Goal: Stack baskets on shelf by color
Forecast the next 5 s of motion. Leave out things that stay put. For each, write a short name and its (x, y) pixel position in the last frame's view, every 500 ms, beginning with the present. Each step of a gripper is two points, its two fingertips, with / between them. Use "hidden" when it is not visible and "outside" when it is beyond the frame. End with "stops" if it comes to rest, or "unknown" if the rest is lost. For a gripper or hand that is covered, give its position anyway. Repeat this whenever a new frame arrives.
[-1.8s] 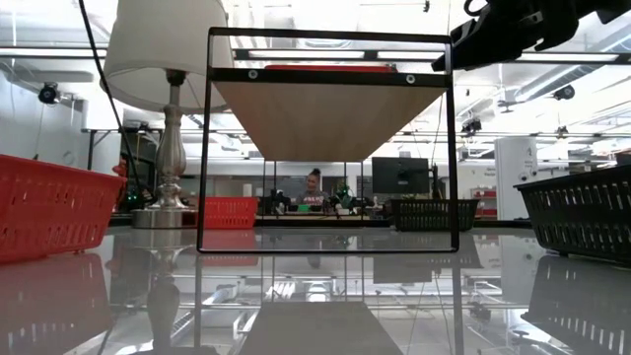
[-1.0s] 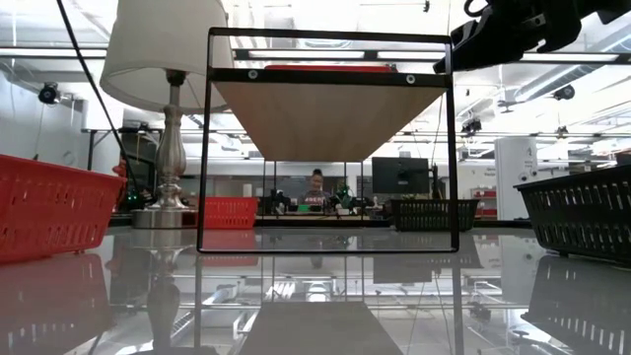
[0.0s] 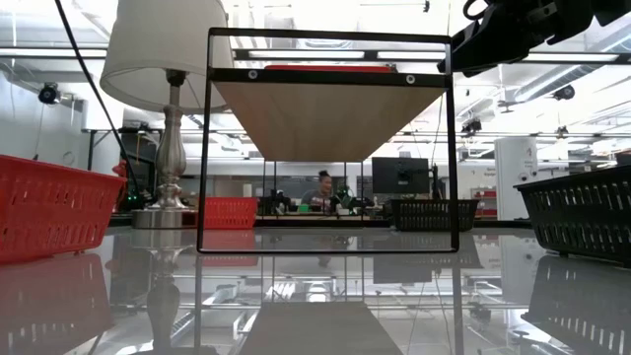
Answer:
red plastic basket: (53, 207) (53, 207) (69, 208) stops
black plastic basket: hidden hidden hidden hidden hidden hidden (239, 23) (251, 32) (245, 45) (240, 57) (272, 53)
robot's left gripper: outside outside outside outside outside outside outside outside outside outside (181, 72)/(184, 70)

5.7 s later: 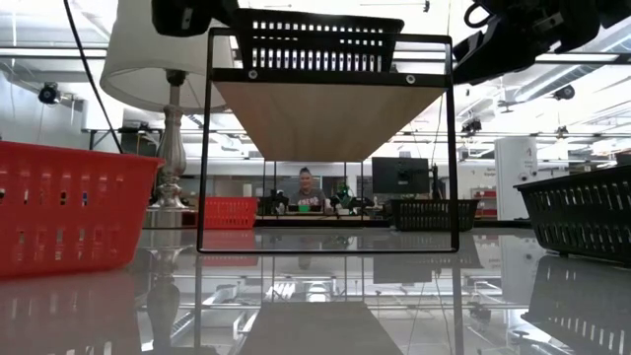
black plastic basket: (317, 46) (326, 46) (339, 46) stops
robot's left gripper: (263, 39)/(263, 39) (258, 77)/(258, 77) (275, 72)/(275, 72) (275, 90)/(275, 90) (277, 103)/(277, 103) (283, 99)/(283, 99) (289, 95)/(289, 95) (273, 102)/(273, 102) (294, 24)/(294, 24) outside outside
robot's right gripper: (453, 77)/(453, 77) (452, 77)/(452, 77) (452, 80)/(452, 80) (427, 78)/(427, 78) (391, 102)/(391, 102) (380, 104)/(380, 104) (382, 104)/(382, 104) (401, 100)/(401, 100) (444, 115)/(444, 115) (444, 143)/(442, 144) (437, 181)/(436, 181)

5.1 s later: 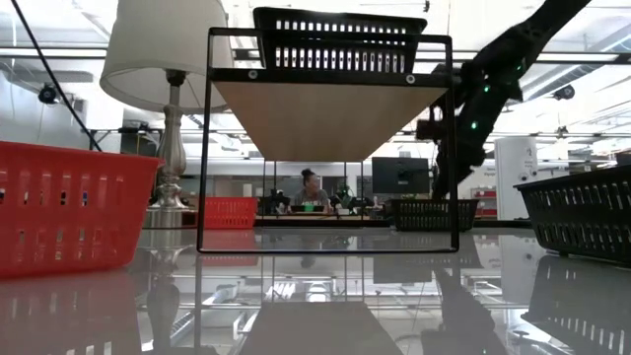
black plastic basket: (434, 215) (439, 192) (442, 132) (431, 43) (393, 9) (352, 9) (335, 16) (331, 21) (334, 31) (336, 36) (336, 36)
robot's right gripper: (439, 191)/(438, 190) (444, 201)/(444, 201) (448, 116)/(448, 116) (442, 24)/(442, 24) outside outside outside (356, 12)/(356, 12) (356, 12)/(355, 15) outside outside

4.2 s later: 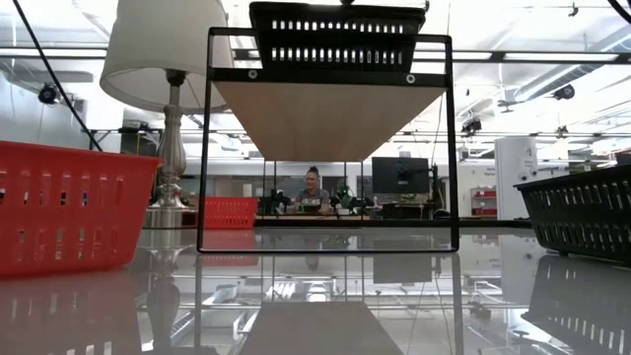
black plastic basket: (584, 214) (584, 214) (584, 214) (584, 214) (584, 214) (584, 214) (584, 214) (580, 211) (570, 205) (553, 188) (505, 127)
robot's right gripper: (362, 11)/(360, 18) outside outside outside outside outside (581, 132)/(610, 145) (588, 169)/(619, 179) (614, 198)/(620, 199) (629, 164)/outside (551, 83)/(551, 83)

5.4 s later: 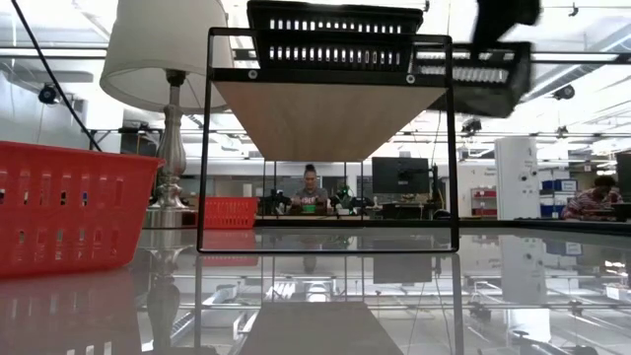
robot's left gripper: outside outside outside outside outside outside outside outside outside (273, 64)/(273, 64) (238, 146)/(238, 146)
robot's right gripper: (475, 61)/(476, 61) (395, 43)/(394, 43) (349, 68)/(348, 68) (343, 92)/(343, 92) (341, 101)/(341, 101) (342, 99)/(341, 99) (357, 48)/(356, 53) (383, 34)/(381, 36) (423, 46)/(421, 47) (452, 40)/(449, 41) (454, 42)/(451, 43)

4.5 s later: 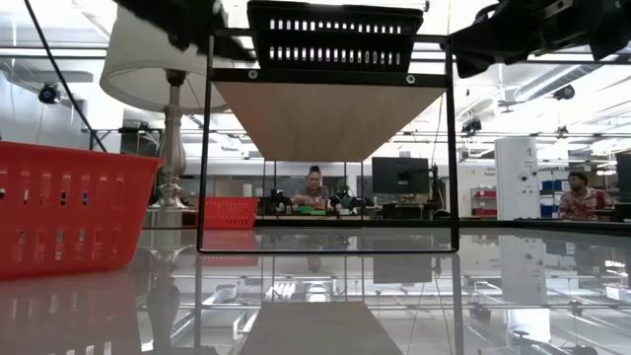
red plastic basket: (227, 213) (227, 213) (227, 213) (227, 213) (227, 213) (225, 210) (222, 186) (214, 126) (208, 62) (228, 23) (260, 12)
robot's left gripper: (273, 64)/(273, 64) (238, 146)/(238, 146) (244, 174)/(244, 174) (242, 179)/(242, 183) (245, 196)/(246, 204) (244, 201)/(244, 203) (243, 182)/(243, 182) (232, 125)/(232, 125) (214, 69)/(214, 69) outside outside
robot's right gripper: (452, 40)/(449, 41) (454, 42)/(451, 43) (454, 42)/(451, 44) (454, 45)/(452, 46) (455, 46)/(453, 48) (455, 47)/(453, 49) (455, 47)/(453, 49) (455, 46)/(452, 48) outside/(440, 11) outside outside

